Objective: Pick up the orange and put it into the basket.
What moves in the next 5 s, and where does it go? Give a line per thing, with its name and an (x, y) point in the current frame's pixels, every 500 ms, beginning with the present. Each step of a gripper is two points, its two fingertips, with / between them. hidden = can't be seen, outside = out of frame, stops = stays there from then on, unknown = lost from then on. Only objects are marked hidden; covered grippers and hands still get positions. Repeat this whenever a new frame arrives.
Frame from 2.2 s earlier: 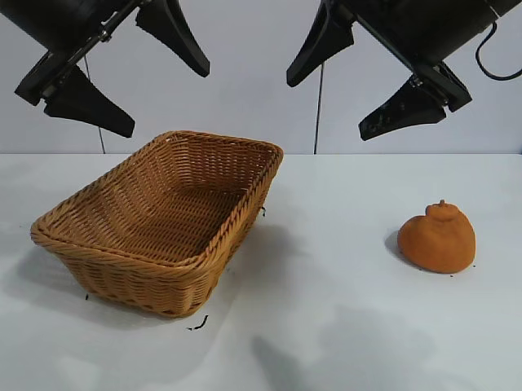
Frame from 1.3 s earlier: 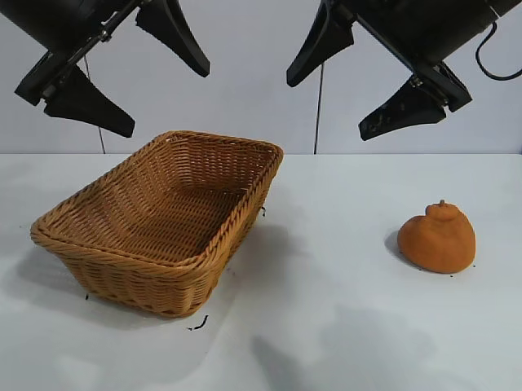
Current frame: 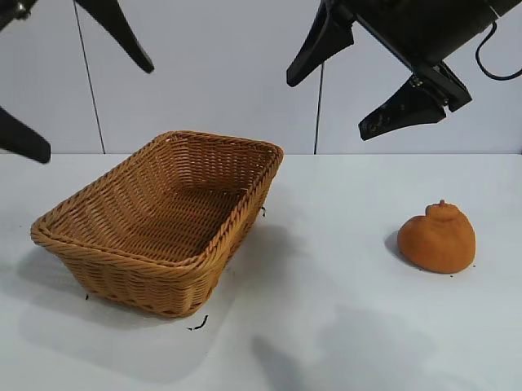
brown wicker basket: (161, 222) (161, 222) (161, 222) (161, 222) (161, 222) (161, 222) (169, 211) (188, 180) (203, 161) (223, 189) (218, 208)
left gripper: (48, 156)/(152, 69) (33, 227)/(135, 146) (34, 281)/(125, 202) (64, 310)/(141, 232) (81, 320)/(141, 253) (85, 304)/(120, 261) (101, 278)/(113, 250) (110, 233)/(118, 208) (98, 192)/(109, 175) (96, 190)/(117, 189) (99, 205)/(119, 204)

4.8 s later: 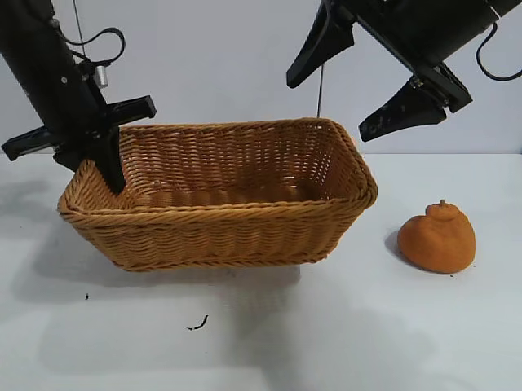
brown wicker basket: (220, 194) (214, 228) stops
left gripper: (98, 193)/(118, 192) (100, 225)/(123, 224) (90, 220)/(134, 215) (69, 166)/(135, 157) (20, 95)/(101, 90) (0, 118)/(17, 112) outside outside outside outside outside
right gripper: (290, 83)/(362, 134) (290, 83)/(362, 134) (290, 83)/(362, 134) (290, 83)/(362, 134) (290, 83)/(362, 134) (291, 84)/(364, 134) (291, 84)/(364, 134) (291, 85)/(364, 134) (291, 85)/(364, 134) (314, 86)/(390, 127) (406, 99)/(490, 109)

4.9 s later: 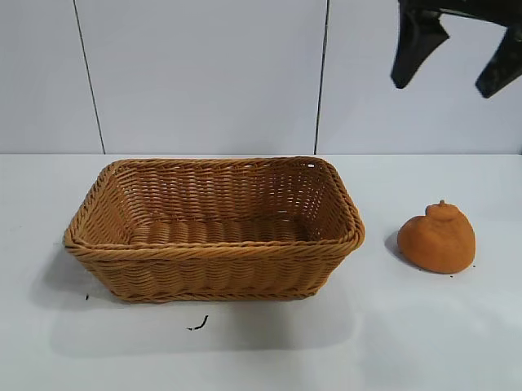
orange with knobby top: (437, 239) (437, 239) (437, 239) (439, 239) (453, 209) (451, 133) (361, 90) (226, 148) (209, 205) (214, 226) (215, 227)
right gripper: (399, 86)/(483, 95) (430, 143)/(513, 154) (424, 206)/(503, 216) (426, 235)/(480, 242) (446, 206)/(477, 202) (447, 128)/(475, 118) (359, 86)/(387, 74) (225, 144)/(248, 134) (206, 201)/(229, 191) (180, 215)/(246, 208) (187, 109)/(263, 105)

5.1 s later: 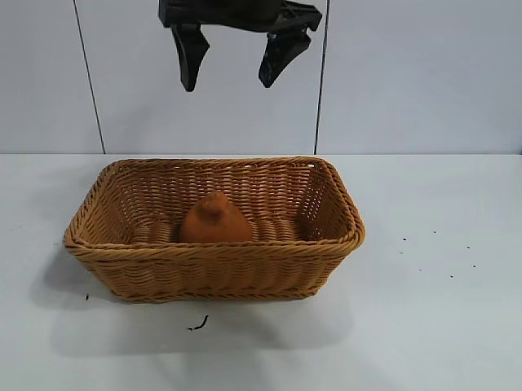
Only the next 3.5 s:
right gripper: (188, 90)/(266, 86) (299, 70)/(368, 66) (405, 62)/(476, 66) (433, 66)/(509, 71) (489, 136)/(520, 141) outside outside outside

